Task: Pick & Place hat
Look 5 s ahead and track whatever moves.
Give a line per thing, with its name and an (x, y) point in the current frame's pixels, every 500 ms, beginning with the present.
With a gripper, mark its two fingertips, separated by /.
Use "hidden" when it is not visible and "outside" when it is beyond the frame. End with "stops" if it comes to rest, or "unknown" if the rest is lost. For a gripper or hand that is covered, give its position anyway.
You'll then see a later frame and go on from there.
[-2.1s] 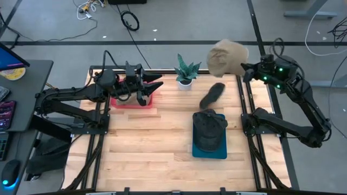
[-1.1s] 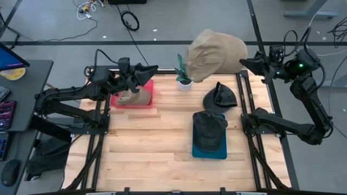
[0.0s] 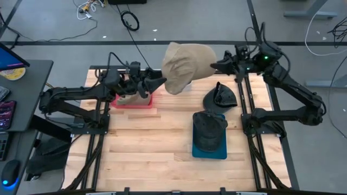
beige baseball cap: (188, 66) (179, 69) (174, 75) (174, 77) (174, 78) (173, 81) (171, 87) (169, 93) (157, 92) (145, 91) (133, 90)
robot's left gripper: (168, 72)/(167, 79) (169, 74)/(167, 80) (169, 76)/(167, 82) (169, 80)/(169, 82) (163, 92)/(163, 92) (162, 95)/(162, 96) (165, 96)/(165, 97) (166, 92)/(165, 92) (154, 82)/(154, 83) (144, 77)/(144, 77) (137, 76)/(137, 76)
robot's right gripper: (211, 66)/(211, 66) (198, 69)/(198, 69) (194, 73)/(194, 73) (193, 74)/(193, 74) (194, 76)/(194, 76) (194, 77)/(194, 77) (210, 84)/(205, 79) (215, 85)/(211, 80) (214, 86)/(210, 81) (212, 86)/(209, 81) (211, 87)/(208, 83)

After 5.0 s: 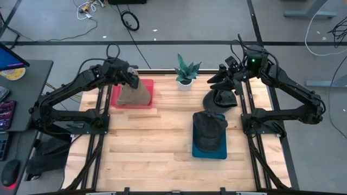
robot's left gripper: (137, 76)/(137, 76) (139, 77)/(140, 77) (138, 83)/(139, 83) (128, 84)/(129, 84) (124, 84)/(125, 84) (126, 90)/(126, 90) (128, 89)/(132, 90) (126, 84)/(135, 85) (146, 80)/(148, 83) (150, 85)/(149, 90) (150, 85)/(148, 90)
robot's right gripper: (211, 87)/(208, 83) (210, 87)/(208, 83) (210, 87)/(208, 83) (210, 87)/(207, 82) (210, 86)/(207, 81) (210, 86)/(207, 81) (210, 86)/(207, 81) (209, 86)/(207, 81) (212, 80)/(214, 76) (223, 82)/(228, 78) (227, 82)/(235, 79)

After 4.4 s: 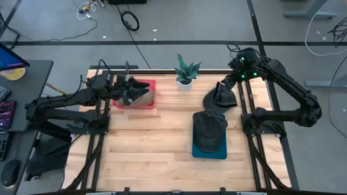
robot's right gripper: (221, 82)/(226, 79) (227, 82)/(234, 79) (225, 85)/(234, 81) (224, 87)/(233, 83) (224, 94)/(233, 92) (223, 93)/(233, 91) (224, 94)/(232, 91) (223, 95)/(232, 93) (222, 97)/(230, 94) (218, 96)/(227, 94) (219, 96)/(224, 95)

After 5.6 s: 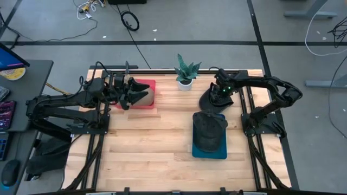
dark grey baseball cap: (215, 99) (218, 95) (222, 92) (223, 77) (220, 75) (211, 84) (198, 93) (195, 84) (192, 74) (189, 70) (189, 71)
robot's left gripper: (150, 86)/(148, 92) (150, 86)/(148, 92) (150, 86)/(148, 92) (149, 85)/(148, 91) (148, 82)/(147, 88) (143, 76)/(142, 84) (148, 77)/(146, 87) (163, 80)/(163, 93) (169, 76)/(171, 89) (170, 79)/(171, 84) (169, 77)/(169, 78)
robot's right gripper: (217, 98)/(223, 96) (220, 97)/(221, 97) (225, 88)/(225, 88) (226, 70)/(227, 70) (224, 64)/(224, 64) (220, 76)/(220, 76) (204, 77)/(204, 77) (199, 59)/(199, 59) (199, 58)/(199, 58) (198, 58)/(198, 58) (204, 61)/(197, 59)

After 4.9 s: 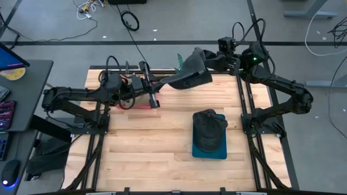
dark grey baseball cap: (190, 71) (187, 72) (182, 75) (182, 82) (184, 83) (187, 83) (189, 84) (189, 82) (191, 80) (202, 74) (205, 89)
robot's left gripper: (171, 78)/(171, 79) (164, 80)/(164, 80) (160, 80)/(160, 81) (159, 86)/(160, 86) (169, 87)/(169, 87) (170, 91)/(170, 91) (170, 92)/(170, 92) (169, 91)/(170, 92) (166, 87)/(171, 96) (150, 83)/(160, 91) (141, 78)/(153, 85)
robot's right gripper: (201, 62)/(197, 60) (212, 55)/(199, 54) (213, 60)/(201, 63) (203, 63)/(199, 71) (195, 68)/(190, 78) (200, 59)/(193, 70) (202, 57)/(193, 67) (195, 62)/(195, 63) (196, 63)/(196, 63) (209, 57)/(209, 57) (209, 79)/(209, 79)

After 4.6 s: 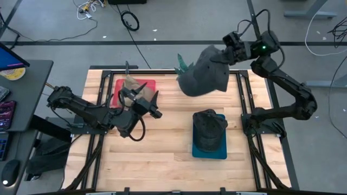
dark grey baseball cap: (205, 73) (205, 93) (210, 106) (215, 120) (217, 129) (214, 134) (211, 135) stops
robot's left gripper: (147, 82)/(158, 90) (139, 77)/(151, 84) stops
robot's right gripper: (211, 59)/(211, 59) (209, 86)/(209, 86) (214, 118)/(214, 118) (218, 135)/(218, 135) (217, 141)/(217, 140) (217, 147)/(217, 147) (211, 143)/(211, 143) (208, 135)/(208, 135) (206, 129)/(206, 128) (211, 129)/(210, 126) (216, 129)/(214, 121)

